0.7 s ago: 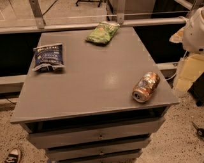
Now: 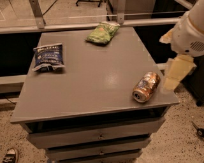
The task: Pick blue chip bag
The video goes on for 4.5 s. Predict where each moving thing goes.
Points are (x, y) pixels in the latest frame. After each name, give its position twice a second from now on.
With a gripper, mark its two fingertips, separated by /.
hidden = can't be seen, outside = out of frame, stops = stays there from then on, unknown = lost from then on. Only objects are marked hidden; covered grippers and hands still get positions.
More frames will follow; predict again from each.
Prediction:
blue chip bag: (48, 58) (48, 58) (48, 58) (48, 58) (48, 58) (48, 58) (48, 58) (48, 57) (48, 54) (48, 52)
robot gripper: (165, 92)/(160, 41) (131, 84)/(131, 38) (110, 80)/(115, 37) (96, 79)/(104, 38) (82, 83)/(90, 45) (64, 82)/(74, 46) (46, 81)/(57, 47) (46, 69)/(55, 50) (47, 58)/(53, 50) (49, 53)/(53, 49)

